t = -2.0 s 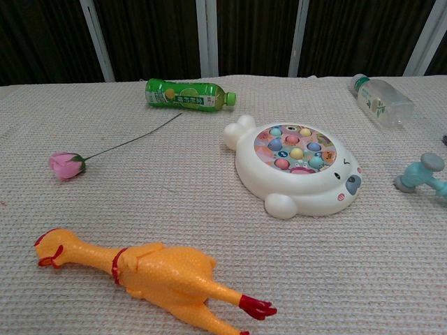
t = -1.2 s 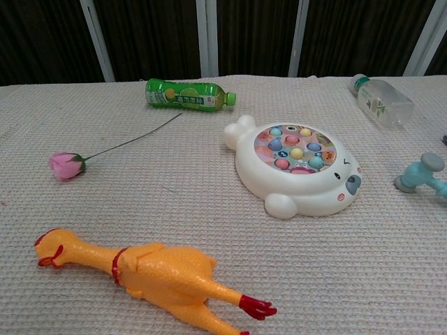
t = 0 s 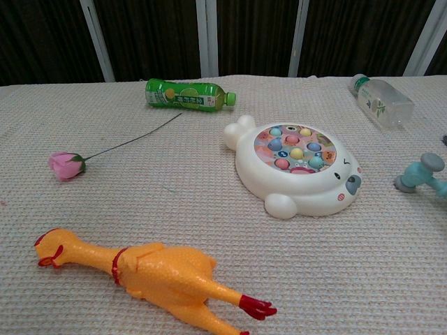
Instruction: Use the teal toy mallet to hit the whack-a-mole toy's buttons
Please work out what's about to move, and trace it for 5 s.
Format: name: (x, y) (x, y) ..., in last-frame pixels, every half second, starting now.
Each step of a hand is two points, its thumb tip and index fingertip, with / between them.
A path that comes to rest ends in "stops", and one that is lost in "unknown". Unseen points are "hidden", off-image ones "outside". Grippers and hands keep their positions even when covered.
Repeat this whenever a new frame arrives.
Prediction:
five-fingered robot hand: outside outside (437, 188)/(439, 159) (427, 190)/(434, 156) (423, 190)/(430, 156) (420, 189)/(427, 156) (422, 187)/(430, 155) (422, 188)/(430, 155) (423, 184)/(430, 153) (421, 188)/(427, 156) (420, 186)/(424, 155)

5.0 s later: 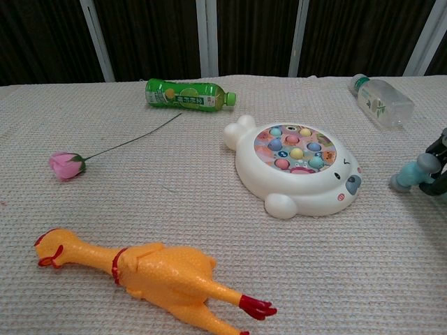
teal toy mallet: (437, 181) (436, 180) (434, 177) (433, 166) (429, 156) (417, 156) (390, 155) (379, 145) (361, 145) (356, 148) (345, 142)
five-fingered robot hand: (420, 186)/(424, 155) (419, 184)/(423, 154) (415, 182)/(420, 150) (412, 171)/(418, 139) (408, 161)/(412, 127) (395, 160)/(393, 123) (372, 159)/(368, 123) (359, 149)/(353, 115) (342, 148)/(337, 114) (337, 152)/(331, 118) (327, 147)/(320, 112)

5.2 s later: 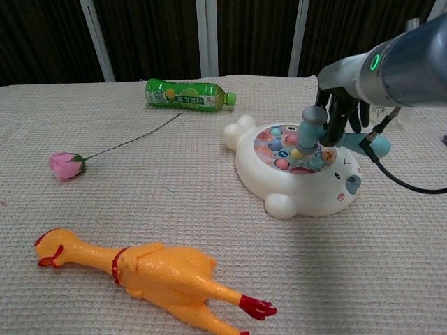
teal toy mallet: (340, 137) (328, 130) (328, 135) (329, 137) (332, 126) (364, 110) (417, 123) (441, 150) (443, 169) (444, 180) (444, 186)
five-fingered robot hand: (322, 142)/(315, 107) (309, 136)/(303, 103) (309, 141)/(304, 109) (311, 144)/(305, 111) (313, 132)/(308, 98) (347, 114)/(343, 78) (407, 127)/(405, 90) (440, 149)/(434, 113) outside outside outside

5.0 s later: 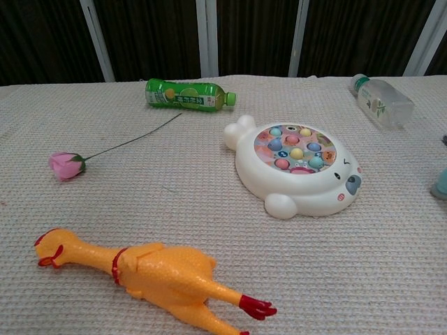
teal toy mallet: (444, 186) (444, 191) (444, 192) (445, 194) (445, 195) (446, 197) (446, 198) (446, 198) hidden hidden hidden

